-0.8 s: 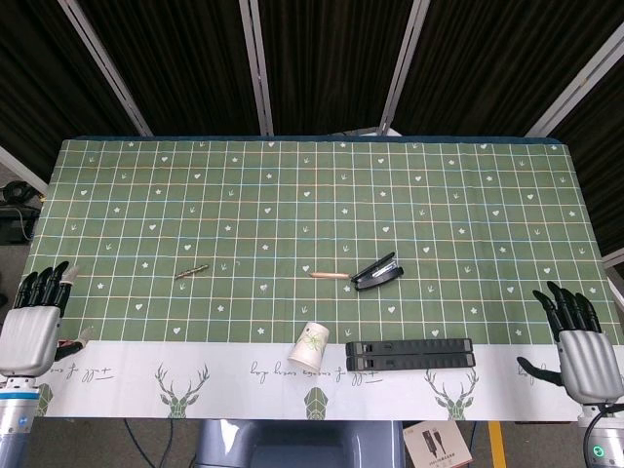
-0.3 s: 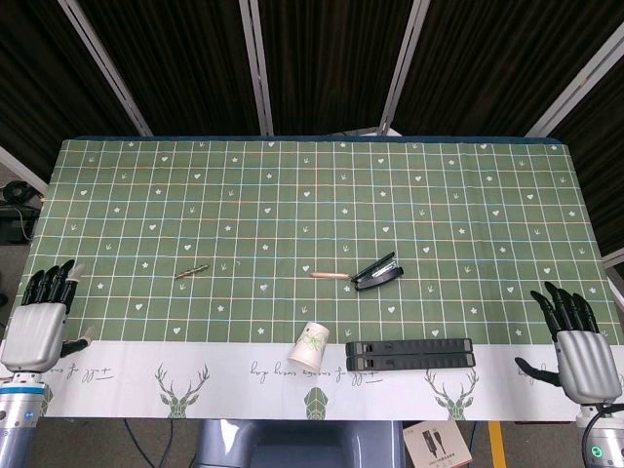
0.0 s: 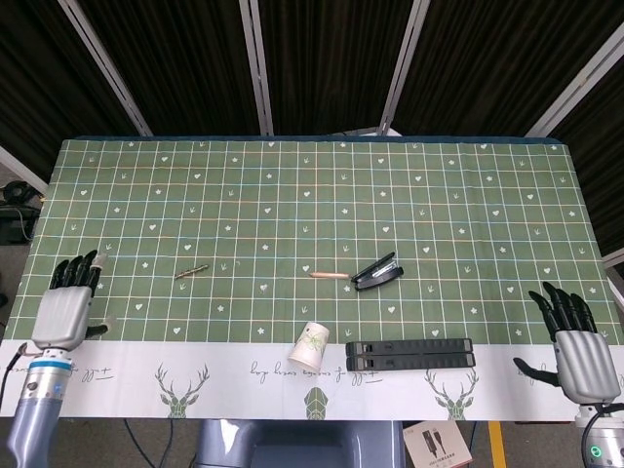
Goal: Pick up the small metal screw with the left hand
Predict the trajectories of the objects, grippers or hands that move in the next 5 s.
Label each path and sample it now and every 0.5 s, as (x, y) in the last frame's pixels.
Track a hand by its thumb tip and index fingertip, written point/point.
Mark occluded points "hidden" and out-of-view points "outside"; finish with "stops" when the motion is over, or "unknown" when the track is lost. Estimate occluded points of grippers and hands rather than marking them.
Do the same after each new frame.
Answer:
left robot hand: (113, 319)/(104, 254) (159, 286)/(154, 235) (174, 282)/(168, 238) (180, 278)/(173, 238) (176, 270)/(168, 233) (189, 270)/(187, 245) (197, 272)/(197, 252) (203, 273)/(204, 257) (204, 274)/(205, 260) (205, 272)/(205, 263) (207, 267)/(206, 261)

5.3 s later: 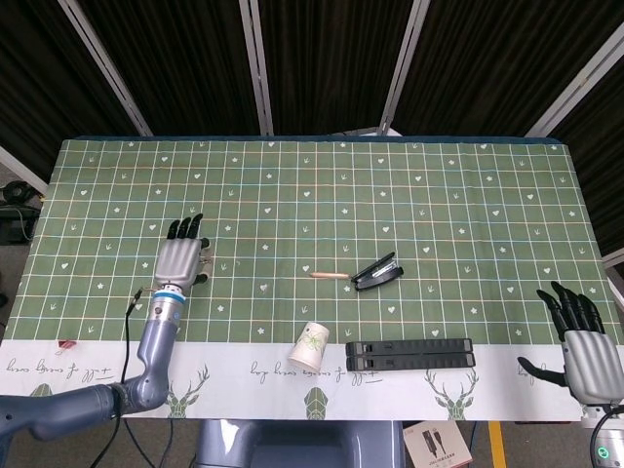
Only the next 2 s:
small metal screw: (196, 260) (203, 258) (248, 268) (263, 275) (267, 277)
left robot hand: (208, 263)/(207, 256) (215, 261)/(214, 254) (252, 268)/(252, 261) (267, 275)/(266, 269) (271, 277)/(270, 271)

